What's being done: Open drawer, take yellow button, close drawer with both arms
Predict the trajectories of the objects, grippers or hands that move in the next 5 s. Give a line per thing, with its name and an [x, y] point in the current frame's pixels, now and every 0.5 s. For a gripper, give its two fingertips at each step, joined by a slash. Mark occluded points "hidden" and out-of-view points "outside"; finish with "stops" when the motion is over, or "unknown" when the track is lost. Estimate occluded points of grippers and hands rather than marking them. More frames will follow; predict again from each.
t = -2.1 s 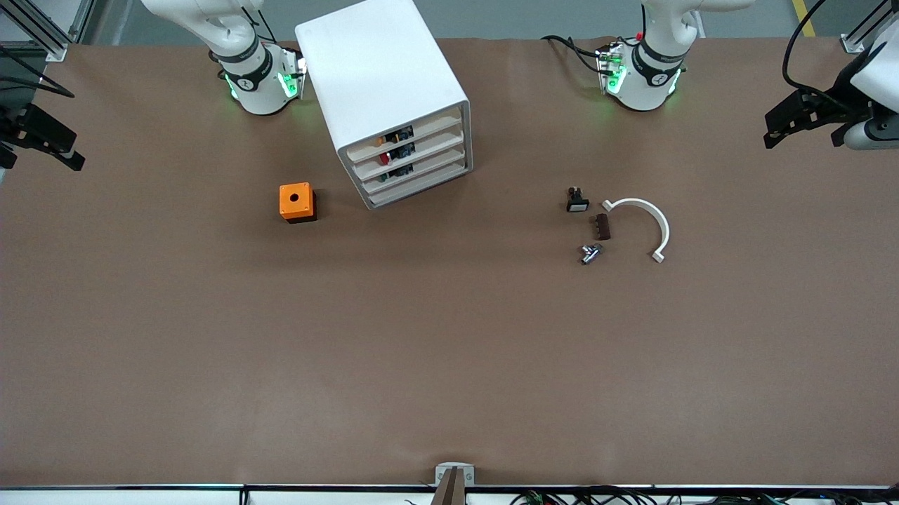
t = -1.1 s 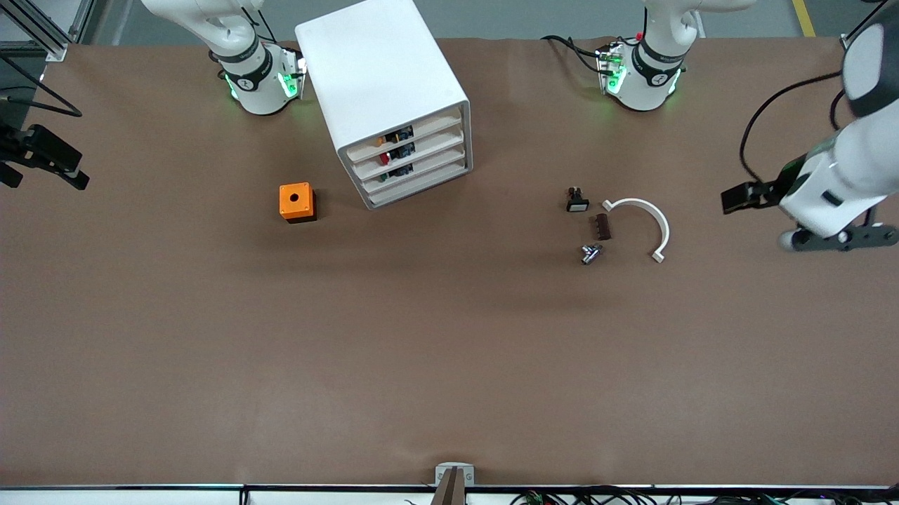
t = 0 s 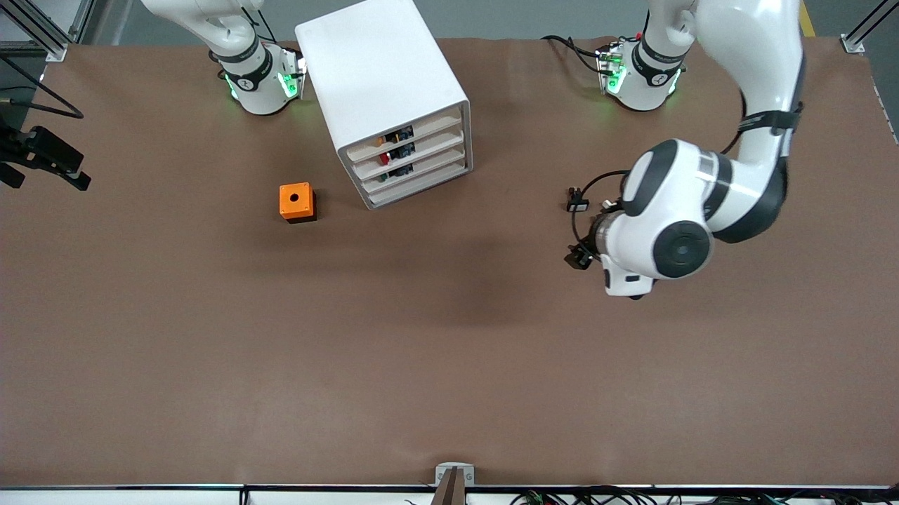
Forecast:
white drawer: [384, 86] [384, 86] [384, 86] [384, 86] [384, 86] [384, 86] [385, 90] [399, 119] [423, 171] stops
yellow push button: [395, 136] [395, 136] [395, 136] [395, 136] [395, 136] [395, 136] [396, 139] [407, 163] [430, 210] stops
robot's left gripper: [573, 248]/[603, 215] [520, 234]/[538, 197] [475, 220]/[479, 182] [447, 189]/[442, 160] [430, 163]/[426, 141] [420, 147]/[414, 130] [414, 136]/[412, 130] [432, 171]/[430, 167] [454, 216]/[452, 210] [473, 250]/[466, 219] [529, 290]/[528, 246]
robot's right gripper: [23, 183]/[85, 185] [26, 183]/[87, 186] [10, 182]/[72, 187] [22, 184]/[82, 187] [35, 185]/[93, 189] [40, 190]/[98, 193] [68, 196]/[121, 205] [143, 194]/[183, 217] [260, 190]/[293, 223] [362, 199]/[388, 234] [411, 198]/[435, 230]

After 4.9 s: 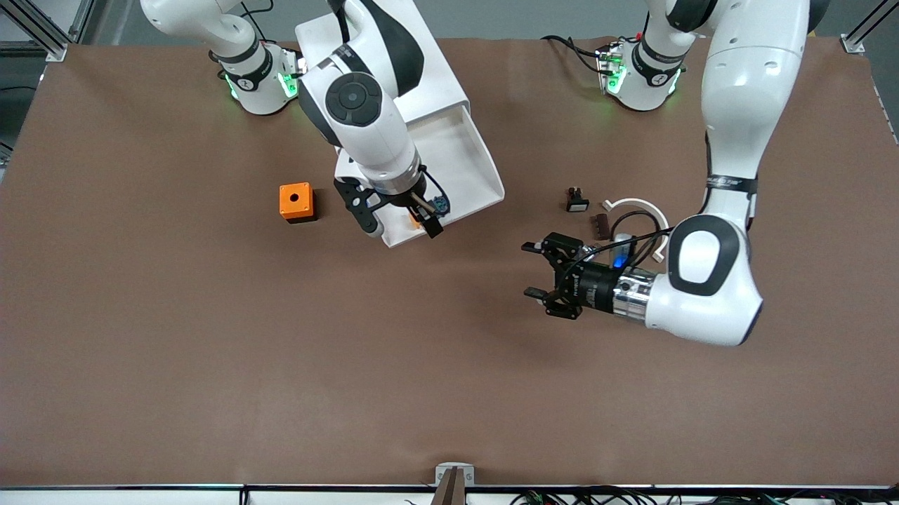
white drawer: [423, 171] [423, 171] [423, 171] [423, 171] [421, 168] [405, 134] [387, 93] [384, 86] stops
yellow push button: [430, 210] [428, 212] [419, 218] [334, 260] [241, 300] [223, 324] [221, 336] stops
robot's left gripper: [526, 289]/[524, 247] [536, 286]/[545, 239] [532, 286]/[555, 249] [498, 280]/[530, 255] [455, 249]/[492, 230] [422, 210]/[457, 191] [397, 167]/[432, 150] [397, 167]/[432, 148] [497, 257]/[530, 227] [649, 273]/[687, 243] [754, 215]/[804, 195]
robot's right gripper: [410, 198]/[433, 231] [424, 200]/[441, 222] [419, 207]/[432, 220] [335, 250]/[351, 260] [230, 296]/[248, 301] [204, 329]/[221, 329] [215, 333]/[230, 332] [205, 338]/[237, 334] [164, 340]/[205, 335] [110, 296]/[158, 296] [69, 239]/[122, 240]

